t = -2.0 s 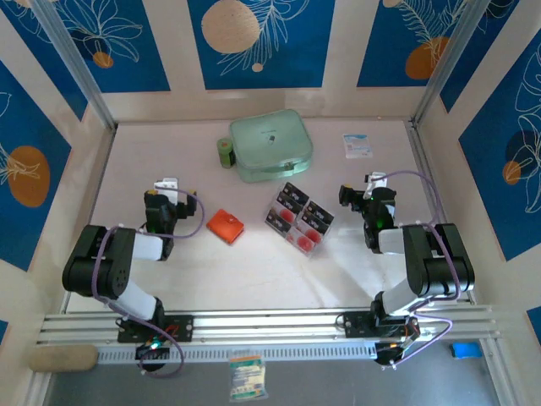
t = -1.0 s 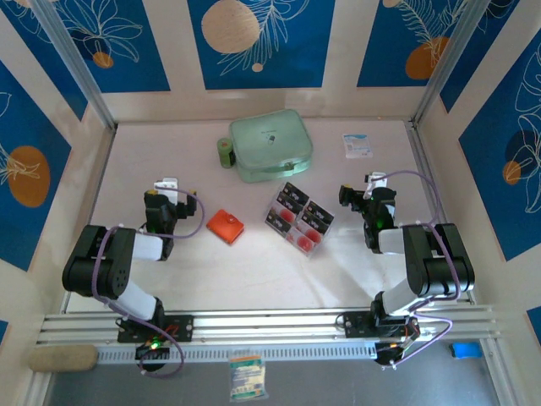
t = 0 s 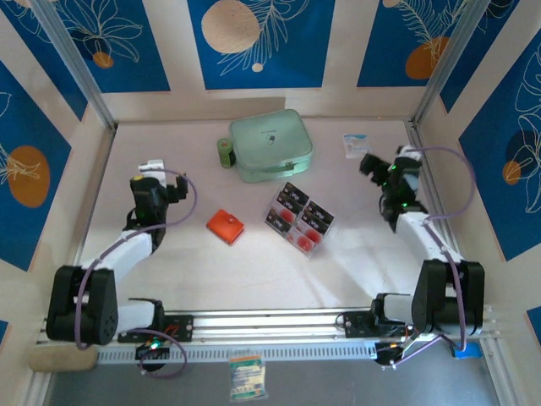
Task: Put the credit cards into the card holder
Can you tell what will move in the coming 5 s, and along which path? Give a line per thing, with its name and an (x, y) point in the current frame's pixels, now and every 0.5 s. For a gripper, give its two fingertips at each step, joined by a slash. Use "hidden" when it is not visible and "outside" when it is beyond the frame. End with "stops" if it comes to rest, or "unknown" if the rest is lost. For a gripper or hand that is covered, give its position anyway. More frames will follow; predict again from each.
orange card holder: (225, 226) (225, 226) (225, 226) (225, 226) (225, 226) (225, 226) (225, 226) (225, 226) (225, 226) (228, 225) (238, 221)
clear stand with credit cards: (298, 218) (298, 218) (298, 218) (298, 218) (307, 211) (316, 205) stops
robot's left gripper: (145, 178)/(176, 175) (148, 174)/(177, 163) (172, 190)/(200, 181) (171, 193)/(200, 184) (173, 194)/(202, 186) (177, 198)/(205, 190) (176, 210)/(204, 201) (174, 218)/(203, 209) (173, 218)/(202, 209) (174, 221)/(203, 212) (185, 225)/(211, 213)
robot's right gripper: (372, 159)/(399, 171) (324, 172)/(348, 177) (262, 249)/(286, 244) (259, 248)/(283, 244) (264, 232)/(288, 231) (277, 219)/(300, 220) (258, 222)/(276, 224) (247, 225)/(257, 229) (243, 225)/(249, 229) (240, 226)/(244, 228) (250, 225)/(250, 225)

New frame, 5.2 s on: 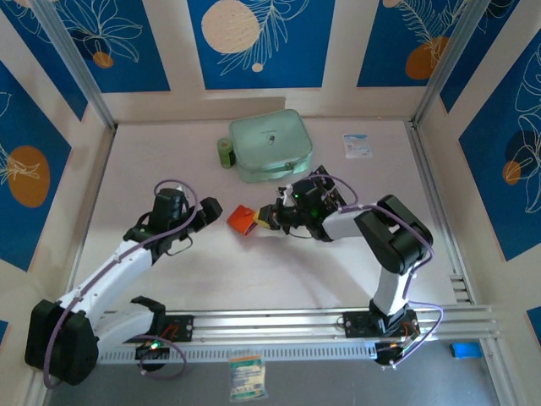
orange card holder: (243, 220) (239, 203) (237, 197) (235, 195) (235, 197) (235, 201) (236, 206) (237, 207) (238, 206) (240, 202) (241, 200)
robot's left gripper: (195, 223)/(218, 208) (213, 210)/(227, 193) (224, 200)/(233, 187) (227, 191)/(230, 185) (230, 191)/(231, 190) (237, 194)/(238, 193) (236, 198)/(237, 197) (237, 198)/(238, 197) (235, 196)/(236, 195) (236, 194)/(237, 193) (236, 191)/(237, 190)
robot's right gripper: (255, 218)/(255, 218) (253, 200)/(253, 200) (250, 199)/(250, 199) (251, 198)/(251, 198) (266, 200)/(272, 206) (247, 202)/(260, 202) (247, 207)/(254, 207) (268, 213)/(269, 213) (273, 205)/(278, 205) (252, 197)/(264, 199) (261, 195)/(272, 199)

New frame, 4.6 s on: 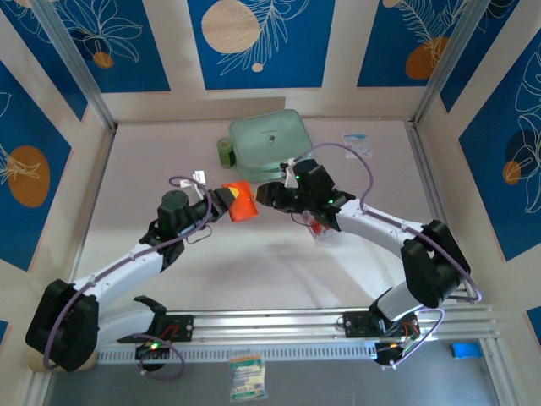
orange card holder: (240, 201) (241, 200) (242, 200) (245, 194) (248, 178) (249, 176) (249, 175) (251, 175) (255, 181) (258, 193) (257, 206)
robot's left gripper: (236, 193)/(237, 192) (237, 191)/(237, 190) (237, 192)/(238, 191) (240, 184)/(241, 183) (241, 172)/(240, 170) (243, 169)/(242, 168) (243, 169)/(243, 168) (245, 169)/(244, 168) (248, 171)/(247, 170) (233, 183)/(245, 171) (228, 199)/(255, 189)
robot's right gripper: (257, 195)/(266, 198) (256, 194)/(269, 198) (254, 194)/(266, 197) (269, 195)/(277, 200) (269, 187)/(274, 193) (268, 183)/(271, 190) (267, 183)/(269, 190) (266, 184)/(268, 189) (267, 183)/(267, 183) (275, 196)/(275, 197) (269, 210)/(269, 210)

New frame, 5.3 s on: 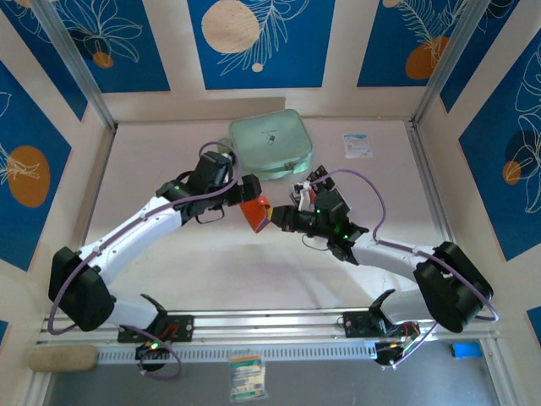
orange card holder: (256, 211) (257, 212) (257, 213) (258, 213) (258, 218) (257, 230) (256, 236) (252, 239) (250, 239) (246, 239) (253, 240)
robot's left gripper: (227, 197)/(255, 189) (230, 201)/(259, 194) (224, 202)/(253, 195) (218, 209)/(247, 203) (212, 221)/(242, 222) (213, 228)/(243, 233) (212, 227)/(241, 234) (212, 227)/(239, 240) (213, 226)/(239, 239) (213, 223)/(239, 237) (215, 219)/(243, 232)
robot's right gripper: (268, 212)/(268, 212) (269, 213)/(269, 213) (271, 212)/(271, 212) (275, 212)/(275, 212) (275, 214)/(275, 214) (272, 229)/(272, 229) (271, 238)/(271, 238) (272, 242)/(272, 242) (271, 244)/(272, 245) (283, 229)/(291, 235) (272, 228)/(284, 232)

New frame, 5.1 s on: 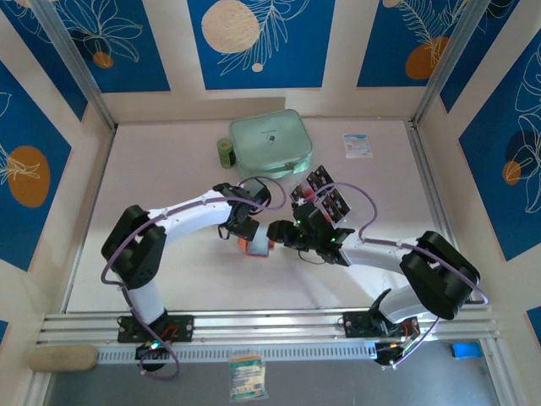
orange card holder: (255, 241) (255, 241) (253, 242) (250, 243) (248, 245) (251, 246) (248, 247) stops
robot's left gripper: (216, 220)/(244, 232) (216, 221)/(244, 233) (214, 224)/(241, 236) (206, 231)/(234, 243) (208, 230)/(235, 242) (213, 237)/(241, 245) (211, 241)/(240, 248) (211, 240)/(240, 248) (212, 240)/(240, 248) (209, 239)/(238, 247) (206, 242)/(235, 251)
robot's right gripper: (271, 231)/(283, 234) (266, 233)/(279, 236) (277, 238)/(277, 238) (280, 242)/(280, 242) (277, 244)/(277, 244) (276, 245)/(277, 245) (278, 241)/(280, 242) (277, 236)/(277, 236) (260, 246)/(261, 246) (266, 248)/(266, 248) (265, 249)/(265, 249)

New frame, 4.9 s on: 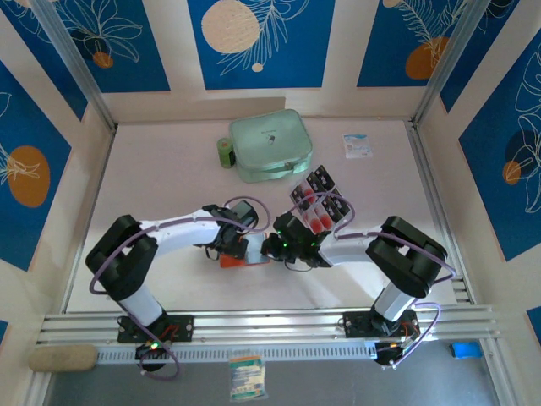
orange card holder: (246, 250) (247, 250) (249, 250) (250, 250) (249, 250) (250, 250) (255, 249) (258, 249) (258, 249) (254, 250) (251, 249)
robot's left gripper: (206, 242)/(234, 251) (210, 241)/(239, 248) (242, 226)/(270, 222) (246, 245)/(269, 235) (232, 251)/(256, 240) (225, 250)/(251, 241) (219, 250)/(247, 247) (232, 228)/(259, 222) (259, 234)/(279, 221) (241, 243)/(262, 231) (234, 247)/(259, 241)
robot's right gripper: (265, 248)/(265, 249) (265, 249)/(266, 249) (265, 249)/(265, 249) (264, 251)/(265, 251) (266, 251)/(266, 251) (267, 251)/(267, 251) (273, 247)/(274, 247) (273, 244)/(274, 245) (273, 249)/(274, 249) (271, 253)/(271, 253) (277, 248)/(277, 248)

